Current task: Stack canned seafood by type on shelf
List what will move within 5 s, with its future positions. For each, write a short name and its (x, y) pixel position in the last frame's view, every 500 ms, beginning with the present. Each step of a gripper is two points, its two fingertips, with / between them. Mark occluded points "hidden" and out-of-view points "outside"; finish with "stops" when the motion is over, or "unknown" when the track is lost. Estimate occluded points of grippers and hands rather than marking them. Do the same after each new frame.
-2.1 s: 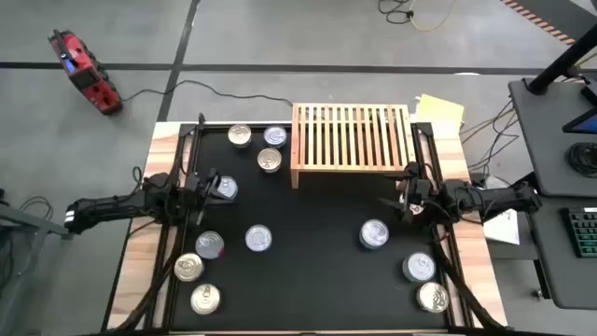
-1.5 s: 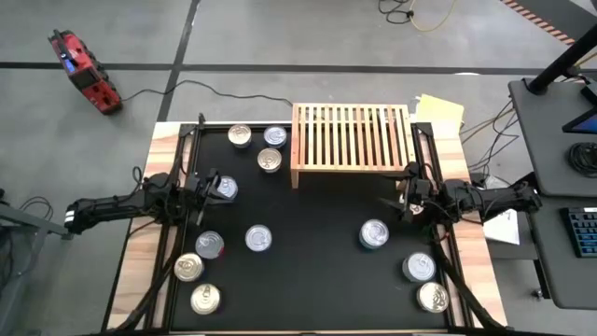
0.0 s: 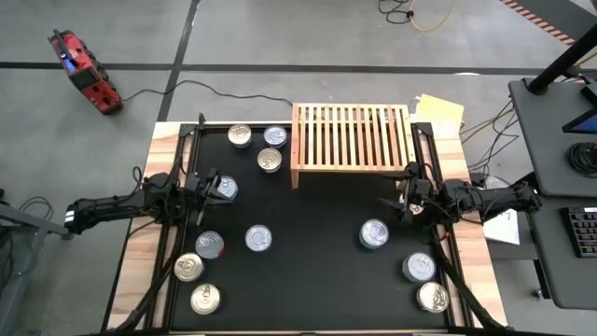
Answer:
left gripper: (231, 198)/(230, 201) (231, 198)/(230, 201) (231, 198)/(230, 201) (231, 198)/(230, 201) (231, 198)/(230, 201) (225, 195)/(224, 197) (219, 191)/(218, 194) (222, 189)/(221, 192) (237, 189)/(236, 191) (235, 191)/(234, 194) (232, 193)/(231, 197)

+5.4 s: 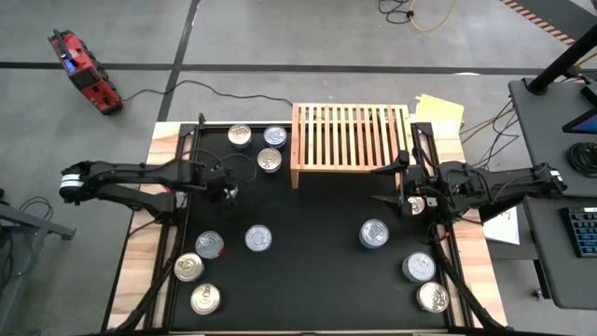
silver-lidded blue seafood can: (225, 189) hidden hidden hidden hidden (225, 189) (225, 189) hidden hidden hidden (226, 203)
left gripper: (230, 194)/(229, 199) (230, 189)/(229, 202) (230, 184)/(228, 205) (228, 182)/(226, 205) (226, 181)/(224, 205) (225, 180)/(223, 205) (225, 180)/(223, 204) (225, 181)/(223, 203) (226, 184)/(223, 206) (227, 188)/(223, 210) (228, 190)/(222, 213)

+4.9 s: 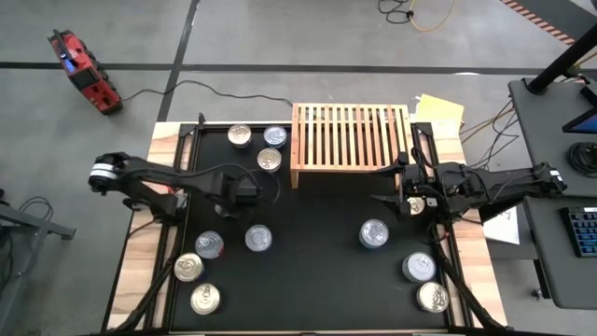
silver-lidded blue seafood can: (226, 203) hidden hidden hidden hidden (276, 191) (283, 180) (288, 158) (294, 145) (306, 145) (314, 147)
left gripper: (229, 190)/(223, 213) (226, 189)/(221, 212) (224, 189)/(219, 211) (222, 188)/(216, 210) (230, 188)/(225, 211) (262, 184)/(259, 205) (286, 169)/(287, 190) (291, 147)/(290, 170) (299, 135)/(293, 158) (311, 135)/(303, 158) (317, 137)/(309, 160)
right gripper: (369, 172)/(369, 196) (369, 172)/(369, 197) (369, 172)/(369, 197) (369, 173)/(368, 198) (369, 173)/(368, 198) (363, 176)/(362, 201) (358, 182)/(358, 207) (359, 189)/(362, 212) (359, 192)/(364, 214) stops

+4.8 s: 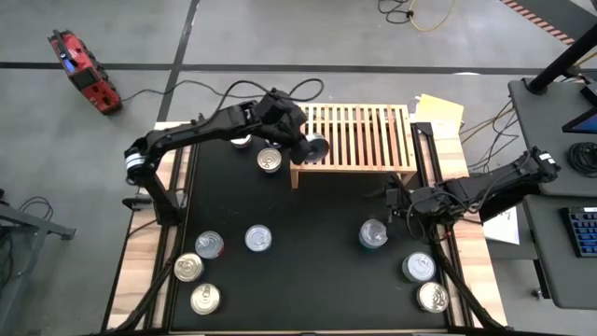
left gripper: (318, 137)/(310, 160) (318, 136)/(309, 158) (320, 134)/(312, 157) (323, 134)/(315, 158) (322, 134)/(315, 157) (321, 134)/(315, 157) (320, 133)/(313, 156) (321, 132)/(313, 157) (319, 128)/(311, 159) (312, 132)/(302, 164) (310, 153)/(306, 177)

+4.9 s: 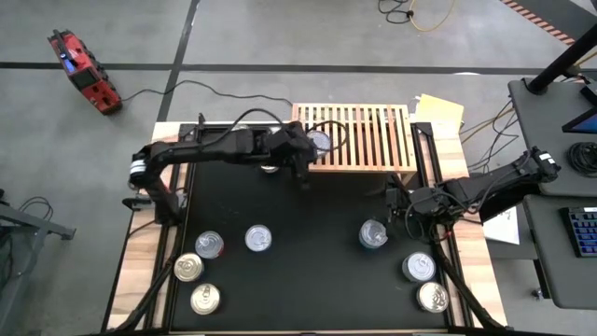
silver-lidded blue seafood can: (317, 145) (317, 145) (317, 145) (317, 145) (317, 145) (317, 144) (318, 142) (322, 136) (326, 130) (328, 127) (330, 125)
left gripper: (314, 146)/(309, 175) (294, 182)/(292, 189) (283, 191)/(283, 194) (275, 193)/(275, 195) stops
right gripper: (364, 194)/(368, 217) (355, 193)/(361, 217) (341, 175)/(344, 199) (325, 152)/(325, 176) (316, 135)/(312, 161) (317, 133)/(311, 158) (320, 132)/(314, 154) (324, 125)/(318, 148) (329, 119)/(323, 142) (331, 117)/(324, 140) (333, 115)/(326, 137)

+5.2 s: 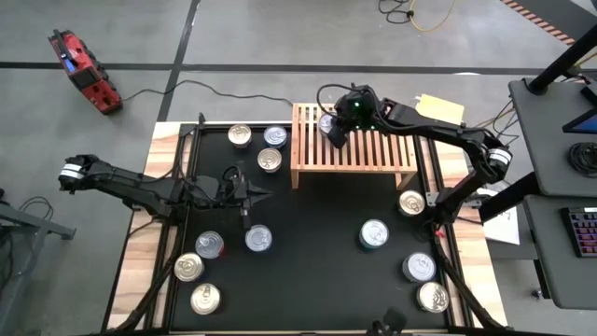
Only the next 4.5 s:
left gripper: (274, 192)/(274, 195) (273, 192)/(273, 195) (273, 192)/(273, 194) (274, 191)/(274, 194) (275, 191)/(275, 193) (274, 194)/(274, 197) (272, 204)/(271, 207) (269, 214)/(268, 216) (256, 226)/(252, 231) (245, 233)/(237, 246)
right gripper: (334, 114)/(326, 136) (339, 108)/(330, 131) (340, 107)/(331, 130) (340, 106)/(331, 131) (340, 105)/(330, 133) (340, 113)/(331, 142) (340, 136)/(334, 162) (340, 158)/(337, 182) (333, 193)/(332, 215) (316, 213)/(320, 236)

